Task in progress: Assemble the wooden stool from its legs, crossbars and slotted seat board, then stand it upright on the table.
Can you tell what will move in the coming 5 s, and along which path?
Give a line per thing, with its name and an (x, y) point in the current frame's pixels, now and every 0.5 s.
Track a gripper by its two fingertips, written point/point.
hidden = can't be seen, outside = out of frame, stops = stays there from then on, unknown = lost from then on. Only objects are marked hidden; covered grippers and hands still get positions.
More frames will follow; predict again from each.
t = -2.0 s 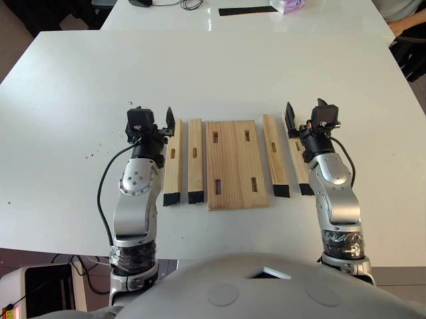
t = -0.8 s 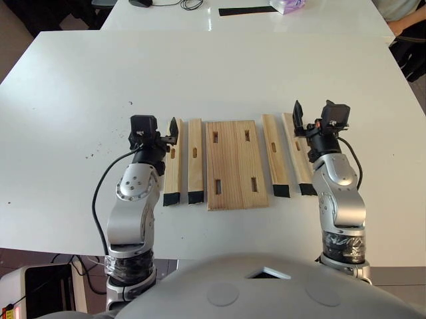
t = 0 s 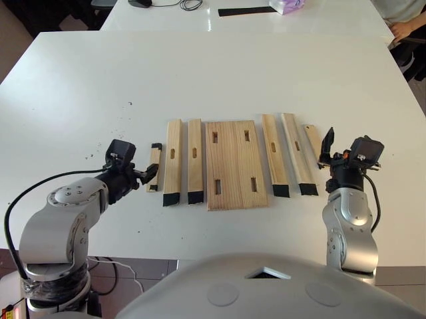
short wooden crossbar with black ends: (154, 167) (154, 167) (154, 167) (153, 167) (152, 166) (142, 122) (175, 73) (272, 118) (268, 112) (259, 137) (266, 143)
left gripper: (132, 161)/(158, 165) (134, 166)/(160, 169) (136, 170)/(162, 174) (139, 172)/(162, 175) (142, 170)/(158, 171) (134, 128)/(147, 130) (163, 82)/(177, 90) (253, 126)/(260, 147) (253, 122)/(262, 140) (245, 142)/(254, 159) (251, 146)/(259, 164)
right gripper: (332, 127)/(365, 136) (330, 128)/(362, 136) (328, 129)/(360, 137) (326, 130)/(357, 137) (324, 131)/(354, 137) (331, 116)/(362, 121) (327, 100)/(346, 93) (288, 115)/(270, 85) (286, 131)/(274, 100) (276, 150)/(274, 115) (264, 151)/(256, 118)

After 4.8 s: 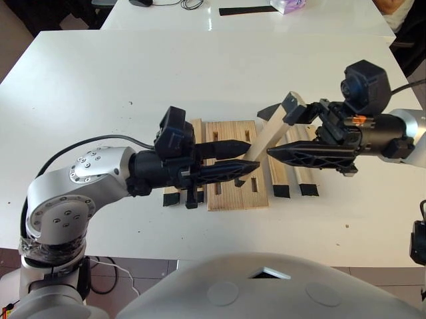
short wooden crossbar with black ends: (267, 141) (265, 146) (263, 148) (300, 131) (313, 133) (312, 138) (313, 147) (310, 155) (307, 149) (305, 150) (310, 145)
pale wooden leg with black tip: (300, 154) (300, 154) (300, 154) (300, 154) (300, 154) (300, 157) (300, 165) (298, 172) (297, 170) (295, 170) (296, 164)
left gripper: (252, 145)/(260, 164) (250, 147)/(257, 165) (246, 146)/(252, 164) (209, 115)/(221, 129) (197, 106)/(211, 117) (199, 105)/(213, 117) (201, 106)/(215, 118) (205, 107)/(218, 120) (212, 106)/(224, 120) (214, 105)/(226, 118) (211, 103)/(223, 116)
right gripper: (266, 151)/(257, 114) (260, 151)/(255, 125) (255, 149)/(254, 134) (291, 134)/(293, 121) (305, 138)/(308, 125) (306, 144)/(308, 131) (305, 154)/(306, 141) (302, 162)/(302, 149) (299, 156)/(300, 143) (292, 166)/(296, 154) (307, 137)/(315, 117)

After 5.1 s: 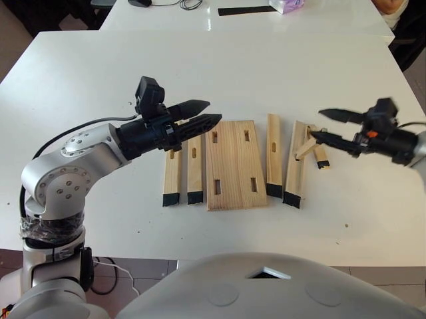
short wooden crossbar with black ends: (311, 145) (311, 145) (312, 146) (312, 146) (310, 145) (307, 144) (305, 144) (304, 143) (296, 146) (272, 160) (273, 159)
pale wooden leg with black tip: (296, 163) (296, 163) (296, 163) (296, 163) (297, 163) (298, 163) (298, 163) (298, 162) (297, 160) (299, 158) (300, 154)
left gripper: (210, 103)/(222, 116) (210, 100)/(222, 113) (213, 100)/(225, 114) (213, 100)/(225, 113) (213, 101)/(224, 115) (211, 104)/(222, 117) (207, 109)/(220, 122) (198, 112)/(213, 122) (199, 109)/(214, 119) (195, 105)/(211, 115) (181, 92)/(196, 99)
right gripper: (310, 133)/(318, 112) (302, 101)/(311, 83) (304, 74)/(313, 58) (306, 88)/(313, 72) (308, 124)/(313, 106) (310, 174)/(313, 153) (314, 191)/(321, 167) (303, 192)/(321, 177) (301, 181)/(320, 165) (298, 181)/(318, 168) (302, 176)/(320, 169)

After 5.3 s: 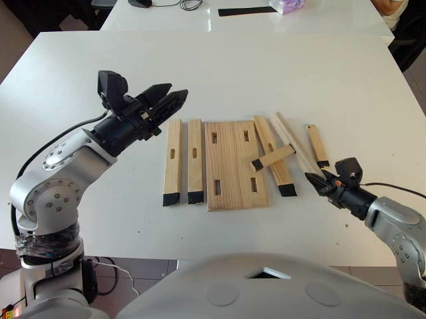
short wooden crossbar with black ends: (274, 158) (305, 72) (351, 7) (371, 34) (366, 83) (363, 73) (359, 64) (329, 69) (279, 67) (244, 70) (232, 44)
pale wooden leg with black tip: (300, 152) (315, 85) (310, 33) (271, 52) (243, 90) (240, 83) (236, 80) (208, 67) (198, 66) (196, 69) (204, 55)
left gripper: (172, 84)/(188, 90) (164, 59)/(173, 65) (205, 33)/(194, 46) (256, 25)/(223, 55) (291, 7)/(236, 69) (253, 0)/(206, 5) (245, 0)/(210, 0) (202, 0)/(189, 0) (198, 3)/(203, 11) (196, 13)/(218, 26) (185, 15)/(215, 22)
right gripper: (305, 173)/(320, 169) (320, 117)/(334, 116) (332, 94)/(342, 91) (323, 136)/(331, 128) (317, 171)/(319, 156) (313, 164)/(316, 150) (311, 163)/(314, 148) (258, 121)/(267, 114) (271, 127)/(280, 119) (283, 148)/(290, 136) (255, 158)/(262, 143)

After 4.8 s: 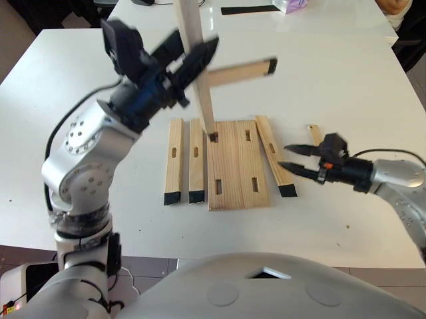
short wooden crossbar with black ends: (241, 72) (220, 1) (233, 7) (244, 21) (247, 70) (249, 119) (248, 163) (244, 165) (248, 172) (249, 171) (247, 163)
pale wooden leg with black tip: (199, 72) (212, 30) (217, 37) (220, 50) (213, 88) (206, 126) (200, 161) (199, 165) (203, 169) (206, 169) (203, 159)
left gripper: (188, 25)/(219, 37) (180, 0)/(210, 0) (185, 0)/(214, 0) (191, 9)/(217, 11) (200, 54)/(219, 65) (209, 99)/(221, 118) (215, 141)/(222, 167) (213, 145)/(220, 170) (219, 152)/(224, 178) (222, 153)/(226, 176) (213, 142)/(218, 167)
right gripper: (278, 163)/(284, 148) (222, 150)/(230, 136) (231, 124)/(241, 111) (244, 106)/(255, 94) (271, 117)/(282, 104) (298, 128)/(310, 115) (317, 137)/(328, 123) (311, 140)/(322, 126) (309, 142)/(319, 129) (306, 144)/(315, 131) (304, 146)/(314, 133)

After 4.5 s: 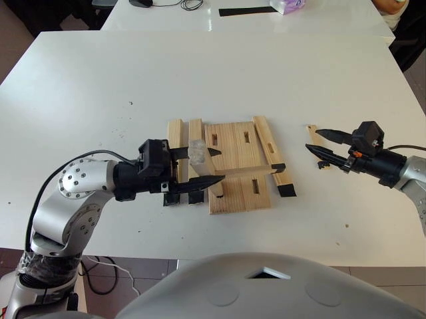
short wooden crossbar with black ends: (249, 171) (247, 163) (244, 155) (242, 146) stops
pale wooden leg with black tip: (206, 169) (203, 159) (201, 149) (199, 140) stops
slotted wooden seat board: (236, 167) (237, 160) (238, 153) (238, 146) stops
slotted wooden leg with black tip: (173, 162) (173, 162) (173, 162) (173, 162) (173, 162) (173, 162) (162, 158) (154, 130) (159, 72) (212, 31) (268, 52)
left gripper: (222, 153)/(226, 176) (213, 142)/(218, 167) (203, 131)/(211, 159) (194, 120)/(203, 150) (164, 160)/(180, 174) (166, 169)/(185, 179) (150, 165)/(168, 172) (140, 141)/(157, 144) (144, 71)/(165, 85) (185, 28)/(208, 61) (225, 79)/(241, 111)
right gripper: (306, 144)/(315, 131) (304, 146)/(314, 133) (303, 147)/(313, 134) (302, 149)/(311, 136) (319, 159)/(333, 148) (313, 157)/(327, 147) (311, 157)/(324, 147) (315, 148)/(328, 138) (331, 93)/(343, 81) (317, 50)/(324, 28) (282, 78)/(286, 50)

